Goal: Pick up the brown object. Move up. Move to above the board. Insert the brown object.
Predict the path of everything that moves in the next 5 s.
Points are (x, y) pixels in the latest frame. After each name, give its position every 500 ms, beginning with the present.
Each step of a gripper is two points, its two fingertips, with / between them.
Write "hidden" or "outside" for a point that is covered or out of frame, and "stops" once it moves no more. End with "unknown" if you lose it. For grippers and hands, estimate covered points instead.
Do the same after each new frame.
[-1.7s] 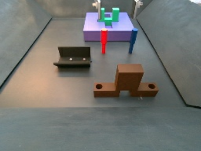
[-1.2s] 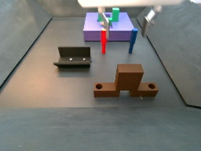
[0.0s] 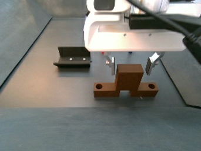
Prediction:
brown T-shaped block with two holes: (127, 81) (128, 81) (129, 81) (130, 81) (131, 75) (132, 69) (133, 64) (146, 18) (141, 2) hidden hidden
gripper: (113, 72)/(145, 72) (112, 76)/(144, 76) (113, 78)/(144, 78) (123, 78)/(137, 78) (122, 76)/(136, 76) (122, 71)/(135, 72) (125, 60)/(140, 60) (136, 6)/(157, 7) outside outside outside

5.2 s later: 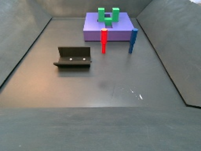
brown T-shaped block with two holes: hidden hidden hidden hidden hidden (110, 0) (105, 0) (106, 0) (108, 2) (108, 6) (108, 11)
gripper: outside outside outside outside outside outside outside outside outside outside outside/(108, 2)

